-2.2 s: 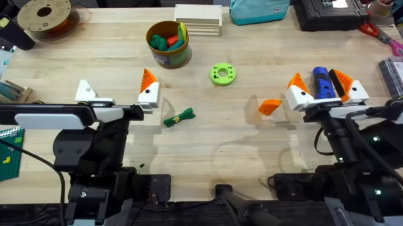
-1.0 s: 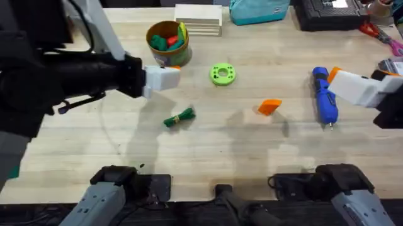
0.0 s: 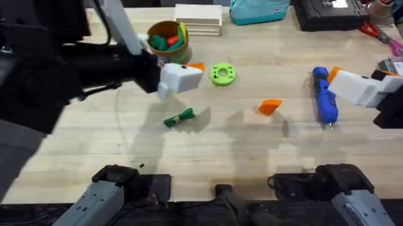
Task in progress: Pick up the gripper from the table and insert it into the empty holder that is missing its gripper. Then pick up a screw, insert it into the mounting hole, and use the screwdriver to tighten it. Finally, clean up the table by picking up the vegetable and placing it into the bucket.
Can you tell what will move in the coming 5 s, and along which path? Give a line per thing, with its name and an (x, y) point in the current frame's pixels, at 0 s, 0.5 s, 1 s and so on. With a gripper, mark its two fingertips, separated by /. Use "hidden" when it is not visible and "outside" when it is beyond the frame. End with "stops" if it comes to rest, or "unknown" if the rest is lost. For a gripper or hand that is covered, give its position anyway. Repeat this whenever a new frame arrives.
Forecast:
orange ribbed gripper finger: (269, 107) (269, 107) (269, 107) (269, 107) (269, 107) (269, 107) (269, 107) (269, 107) (258, 102) (233, 91) (208, 80)
left gripper: (147, 36)/(204, 63) (163, 58)/(216, 97) (163, 80)/(213, 113) stops
right gripper: (329, 74)/(373, 73) (329, 74)/(373, 73) (329, 74)/(373, 73) (329, 74)/(373, 73) (316, 84)/(354, 78) (294, 100)/(322, 85) (271, 116)/(290, 92) (268, 114)/(281, 99) (257, 107)/(265, 99) (235, 92)/(241, 90) (213, 77)/(216, 81)

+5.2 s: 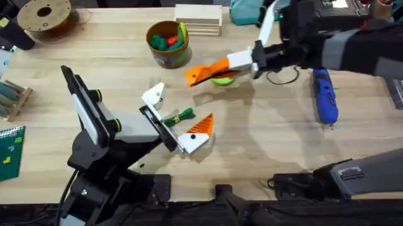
orange ribbed gripper finger: (198, 75) (181, 85) (178, 88) (177, 88) (176, 89) (171, 93) (166, 92) (164, 92) (164, 91) (169, 92) (170, 92)
left gripper: (163, 82)/(213, 113) (163, 82)/(213, 113) (162, 82)/(212, 112) (162, 82)/(212, 112) (162, 82)/(212, 112) (161, 82)/(211, 111) (159, 81)/(209, 109) (157, 81)/(208, 107) (156, 81)/(208, 106) (185, 84)/(212, 111) (186, 85)/(212, 111)
right gripper: (204, 71)/(207, 78) (190, 79)/(193, 85) (188, 81)/(191, 88) (187, 81)/(191, 88) (186, 82)/(189, 89) (181, 84)/(184, 92) (171, 83)/(176, 91) (167, 82)/(172, 89) (166, 82)/(171, 89) (164, 78)/(176, 91) (175, 61)/(186, 72)

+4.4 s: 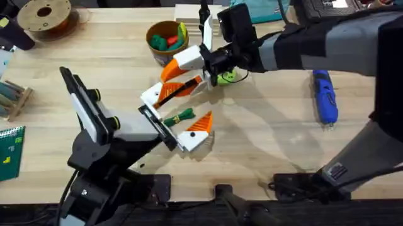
right gripper: (162, 80)/(176, 94) (168, 67)/(178, 78) (202, 40)/(222, 45) (206, 68)/(223, 66) (209, 80)/(219, 75) (212, 80)/(218, 76) (213, 79)/(217, 76) (211, 75)/(214, 73) (199, 61)/(203, 60) (182, 69)/(186, 68) (163, 88)/(168, 87)

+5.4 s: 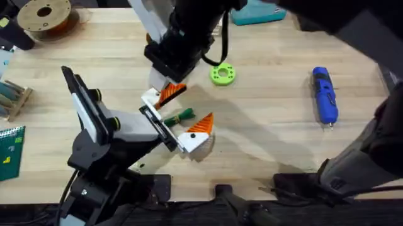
right gripper: (157, 94)/(161, 92) (156, 94)/(160, 93) (156, 95)/(160, 94) (156, 95)/(159, 94) (155, 95)/(159, 94) (151, 97)/(160, 92) (144, 101)/(163, 88) (144, 103)/(170, 85) (172, 99)/(192, 86) (200, 94)/(214, 86) (217, 105)/(230, 90)

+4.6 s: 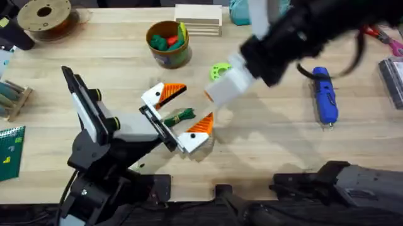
orange ribbed gripper finger: (170, 92) (175, 98) (180, 103) stops
small black screw: (157, 94) (162, 99) (167, 105) (169, 107) stops
blue electric screwdriver: (326, 96) hidden hidden (326, 96) (326, 96) (326, 96) (326, 96) (326, 96) (325, 95) (328, 85) (354, 52)
left gripper: (186, 87)/(213, 112) (192, 92)/(207, 107) (197, 97)/(202, 102) (198, 97)/(200, 99) stops
right gripper: (205, 94)/(218, 86) (220, 108)/(233, 91) (234, 122)/(248, 96) (254, 97)/(277, 83) (318, 51)/(354, 53) (322, 69)/(365, 69) (318, 74)/(353, 74) (315, 80)/(342, 80) (312, 83)/(333, 83) (318, 70)/(338, 72) (345, 34)/(368, 35)

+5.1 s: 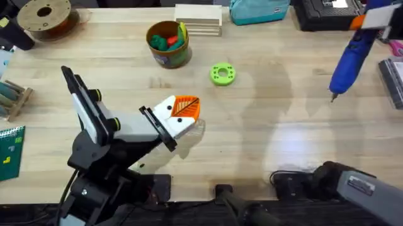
blue electric screwdriver: (359, 45) (312, 24) (262, 31) (211, 39) (171, 45) (171, 46) (171, 46) (171, 42) (171, 45) (171, 47) (171, 48)
right gripper: (351, 27)/(374, 28) (315, 3)/(336, 9) (257, 15)/(276, 9) (200, 26)/(216, 9) (154, 35)/(169, 10) (154, 36)/(169, 10) (155, 36)/(169, 11) (154, 31)/(169, 6) (154, 33)/(169, 8) (155, 35)/(169, 10) (155, 36)/(169, 12)

